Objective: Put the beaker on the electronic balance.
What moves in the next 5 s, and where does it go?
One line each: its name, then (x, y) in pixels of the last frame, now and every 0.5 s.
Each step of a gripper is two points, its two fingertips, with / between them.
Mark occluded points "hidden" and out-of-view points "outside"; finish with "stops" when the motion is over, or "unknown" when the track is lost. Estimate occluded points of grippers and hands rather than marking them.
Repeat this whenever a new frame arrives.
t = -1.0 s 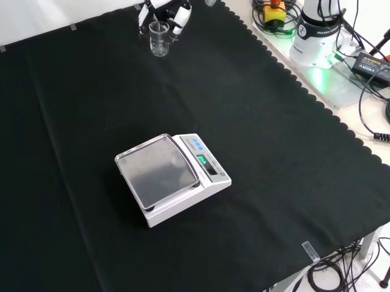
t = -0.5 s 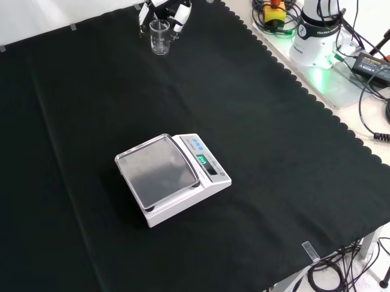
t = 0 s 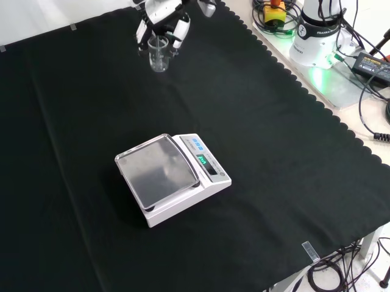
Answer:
clear glass beaker: (158, 54) (155, 76) (153, 102) (156, 127) (155, 132) (151, 144) (154, 150) (152, 155) (153, 160) (155, 163) (156, 165)
robot gripper: (144, 54)/(172, 55) (139, 77)/(170, 76) (137, 105)/(168, 101) (141, 131)/(171, 126) (140, 137)/(171, 131) (136, 150)/(165, 143) (140, 156)/(168, 148) (137, 161)/(165, 153) (139, 166)/(167, 158) (140, 170)/(168, 162) (142, 175)/(170, 168)

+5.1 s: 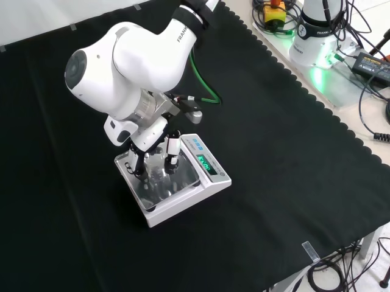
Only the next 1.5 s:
robot gripper: (143, 176)/(171, 170) (143, 175)/(171, 170) (140, 168)/(173, 165) (137, 161)/(175, 160)

